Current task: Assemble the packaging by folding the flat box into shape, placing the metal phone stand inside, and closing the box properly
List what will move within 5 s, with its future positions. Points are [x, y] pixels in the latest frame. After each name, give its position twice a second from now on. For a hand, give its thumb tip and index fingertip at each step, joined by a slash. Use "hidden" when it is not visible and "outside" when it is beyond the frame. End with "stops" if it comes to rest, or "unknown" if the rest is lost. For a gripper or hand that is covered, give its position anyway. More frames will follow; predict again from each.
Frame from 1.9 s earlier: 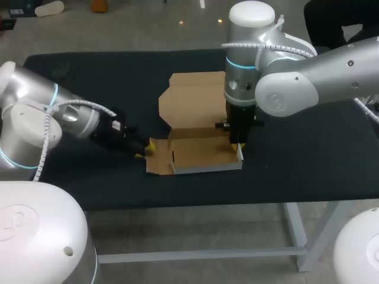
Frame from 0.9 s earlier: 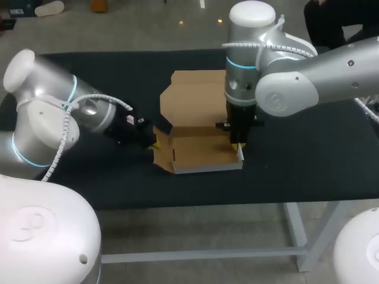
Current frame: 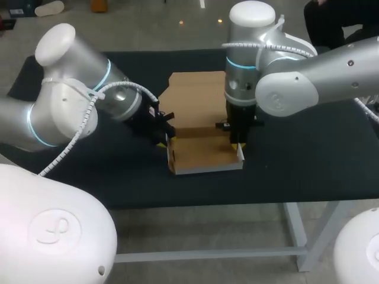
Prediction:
robot's left gripper: [168, 140] [149, 136] [136, 143] [133, 145] [134, 148] [141, 153] [144, 155] [136, 153] [145, 155] [151, 152] [155, 149]

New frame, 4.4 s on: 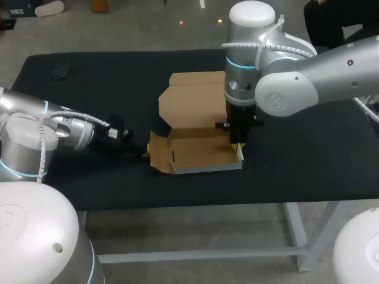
robot's left gripper: [149, 152] [155, 149] [153, 149] [157, 148] [162, 146] [167, 145] [169, 144] [171, 144] [171, 145] [172, 147] [173, 148]

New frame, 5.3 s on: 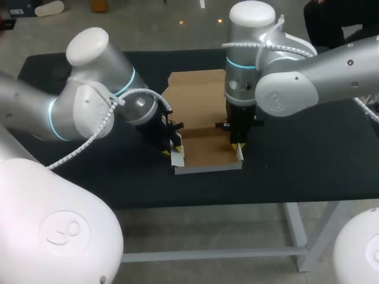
robot's right gripper: [240, 146] [240, 146] [239, 146] [239, 146] [239, 146] [239, 145] [237, 141] [247, 140] [247, 141] [263, 149] [283, 158]

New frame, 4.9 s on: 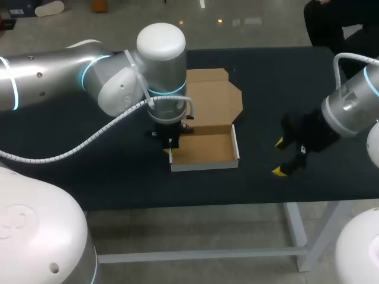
robot's left gripper: [170, 148] [170, 147] [169, 146] [166, 144] [167, 143] [168, 144] [174, 139] [169, 138] [147, 139] [134, 140] [119, 134]
robot's right gripper: [280, 157] [288, 158] [287, 159] [287, 159] [285, 159] [285, 158] [285, 158] [287, 155] [295, 150] [302, 148] [312, 144]

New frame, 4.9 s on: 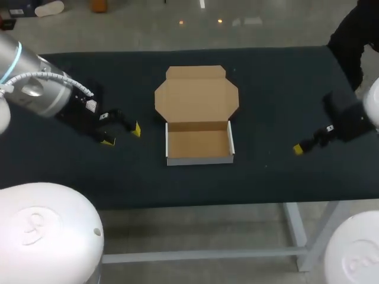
human hand: outside outside outside [330, 42]/[334, 47] [318, 17]/[325, 18] [330, 28]/[337, 29] [343, 38]/[349, 41] [353, 46]/[359, 50] outside outside outside
robot's left gripper: [123, 135] [111, 131] [107, 134] [105, 133] [105, 134] [107, 134] [108, 134] [108, 134] [105, 133] [99, 136] [91, 138]
robot's right gripper: [311, 144] [321, 138] [326, 135] [329, 130] stops

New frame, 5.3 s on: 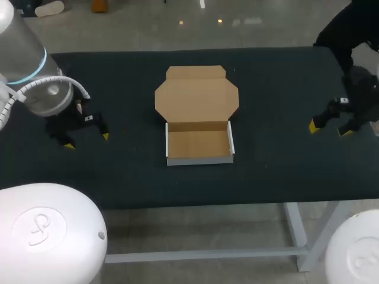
human hand: outside outside outside outside outside [335, 24]/[341, 26] [347, 40]/[353, 42] [350, 41]/[355, 43] [354, 41]/[360, 44] [357, 41]/[364, 44] [359, 41]/[367, 44]
robot's left gripper: [87, 138] [78, 135] [74, 127] [71, 121] [71, 120] [71, 120] [68, 118] [66, 113] [62, 106] [57, 102] [54, 98]

